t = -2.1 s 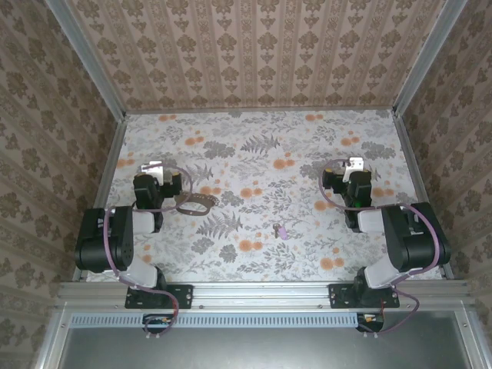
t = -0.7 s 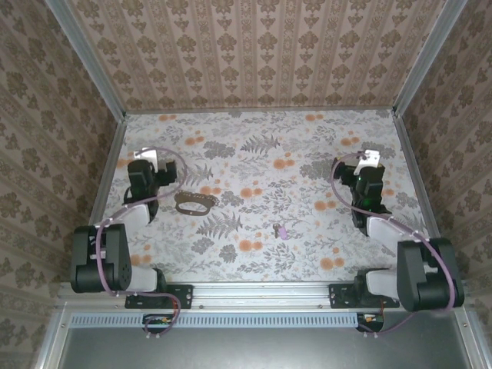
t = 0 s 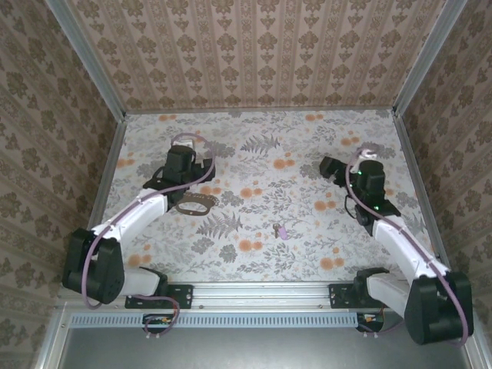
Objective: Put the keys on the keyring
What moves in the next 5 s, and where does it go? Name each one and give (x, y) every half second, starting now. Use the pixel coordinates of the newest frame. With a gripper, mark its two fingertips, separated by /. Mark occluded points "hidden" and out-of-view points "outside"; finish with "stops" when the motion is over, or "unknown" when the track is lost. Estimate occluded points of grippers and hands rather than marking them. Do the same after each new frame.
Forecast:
metal key organizer plate with rings: (196, 203) (196, 203) (196, 203) (196, 203) (208, 199) hidden (210, 201) (208, 200) (206, 199) (206, 198) (212, 195)
robot's left gripper: (182, 166)/(208, 164) (189, 193)/(214, 190) (197, 195)/(221, 192) (206, 202)/(230, 200) (228, 198)/(252, 199) (225, 189)/(251, 189) (212, 192)/(236, 189) (210, 192)/(233, 188) (210, 189)/(233, 185) (211, 188)/(232, 182) (213, 185)/(235, 179)
robot's right gripper: (326, 159)/(349, 167) (279, 188)/(305, 187) (284, 189)/(311, 184) (284, 191)/(309, 188) (290, 192)/(315, 191) (285, 191)/(308, 192) (276, 195)/(298, 195) (264, 192)/(285, 191) (250, 198)/(268, 194) (240, 196)/(253, 193) (238, 194)/(251, 191)

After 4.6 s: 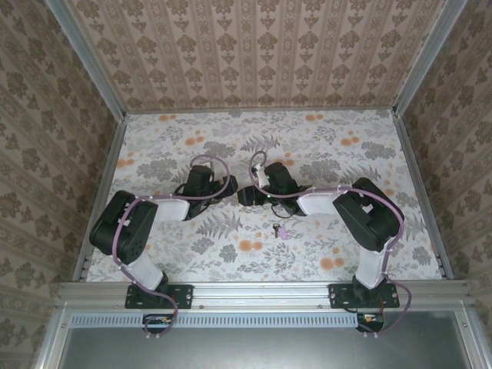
metal key organizer plate with rings: (206, 198) (214, 194) (224, 193) (236, 199) (239, 200) (241, 200) (241, 200) (240, 198) stops
robot's left gripper: (211, 188)/(233, 182) (215, 183)/(236, 177) (235, 185)/(256, 181) (245, 196)/(267, 194) (228, 182)/(249, 176) (224, 180)/(245, 174) (239, 190)/(260, 186) (236, 189)/(256, 184) stops
robot's right gripper: (238, 195)/(251, 192) (240, 196)/(254, 192) (264, 199)/(279, 196) (272, 202)/(286, 200) (268, 206)/(282, 204) (264, 204)/(277, 202) (264, 203)/(277, 201) (261, 202)/(273, 200) (258, 201)/(268, 199) (257, 203)/(266, 200) (256, 200)/(264, 197)

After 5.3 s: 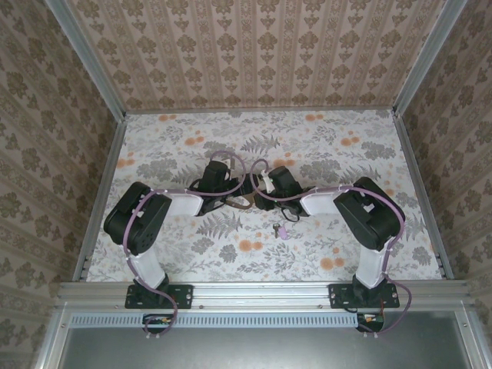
metal key organizer plate with rings: (239, 196) (240, 196) (240, 196) (246, 193) (250, 196) (248, 205) (246, 208) (246, 208) (246, 208) (245, 209) (248, 203)
robot's left gripper: (235, 185)/(255, 180) (235, 185)/(255, 180) (236, 185)/(255, 180) (226, 169)/(247, 166) (221, 173)/(241, 172) (222, 177)/(243, 176) (226, 181)/(247, 181) stops
robot's right gripper: (257, 198)/(263, 196) (259, 198)/(261, 197) (260, 197)/(260, 197) (264, 182)/(265, 182) (265, 185)/(266, 185) (269, 206)/(269, 206) (267, 207)/(270, 206) (269, 206)/(273, 205) (268, 206)/(272, 205) (268, 207)/(270, 207) (270, 201)/(270, 201)

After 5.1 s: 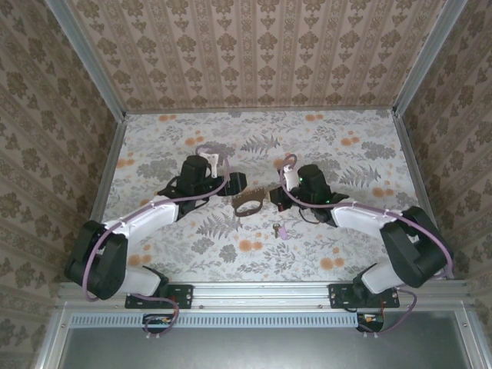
metal key organizer plate with rings: (248, 201) (268, 181) (257, 190) (250, 192) (254, 191) (258, 190) (259, 190) (258, 190) (262, 189) stops
robot's left gripper: (223, 179)/(244, 179) (223, 164)/(239, 167) (242, 169)/(246, 171) (250, 172)/(256, 176) (255, 170)/(261, 176) (253, 170)/(257, 175) (260, 174)/(263, 179) (260, 174)/(264, 179) (262, 174)/(266, 178) (263, 174)/(264, 175) (265, 174)/(265, 174)
robot's right gripper: (269, 193)/(269, 193) (262, 167)/(262, 167) (258, 175)/(258, 174) (260, 178)/(261, 177) (260, 178)/(261, 178) (263, 178)/(264, 178) (265, 175)/(265, 175) (265, 173)/(266, 173) (265, 173)/(266, 172) (264, 174)/(265, 173) (276, 170)/(285, 167)

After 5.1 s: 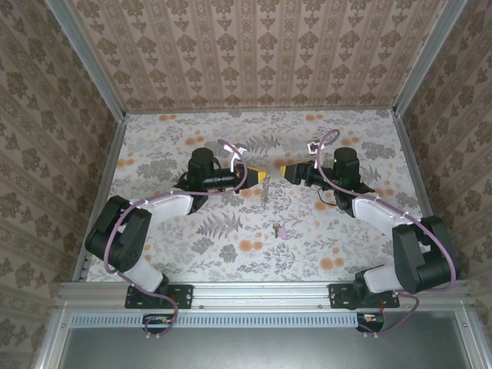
metal key organizer plate with rings: (265, 191) (268, 191) (267, 193) (268, 195) (270, 197) (268, 192) (265, 184) stops
robot's left gripper: (265, 174)/(265, 174) (265, 177)/(265, 177) (265, 177)/(265, 178) (265, 177)/(266, 177) (268, 179)/(268, 179) (260, 171)/(264, 176) (251, 165)/(256, 169) (255, 164)/(260, 167) (258, 165)/(262, 168) stops
robot's right gripper: (281, 168)/(290, 166) (275, 170)/(280, 167) (270, 178)/(273, 176) (270, 179)/(271, 177) (270, 177)/(271, 176) (270, 174)/(271, 174) (270, 166)/(270, 166) (267, 164)/(267, 164) stops

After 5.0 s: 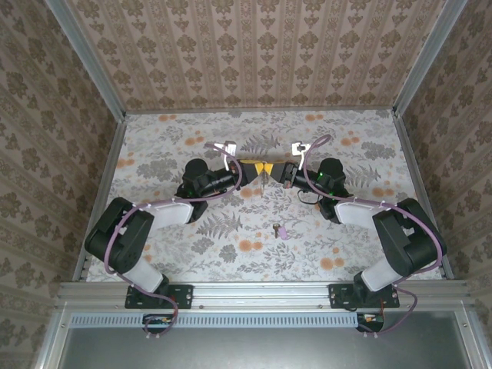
metal key organizer plate with rings: (264, 181) (264, 183) (264, 186) (266, 187) (265, 189) (265, 191) (267, 194) (270, 194) (270, 194) (268, 188) (265, 184)
robot's left gripper: (261, 164)/(263, 165) (263, 165)/(264, 166) (263, 165)/(263, 165) (262, 166)/(262, 166) (266, 170)/(266, 170) (267, 172)/(267, 172) (267, 172)/(267, 172) (268, 174)/(269, 174) (268, 173)/(269, 174) (254, 160)/(258, 163) (258, 163)/(262, 166)
robot's right gripper: (265, 166)/(265, 165) (265, 166)/(265, 166) (265, 166)/(265, 166) (276, 164)/(280, 162) (275, 169)/(277, 167) (271, 173)/(273, 171) (269, 175)/(270, 173) (270, 174)/(271, 173) (271, 173)/(271, 173) (273, 167)/(273, 167) (272, 163)/(273, 163)

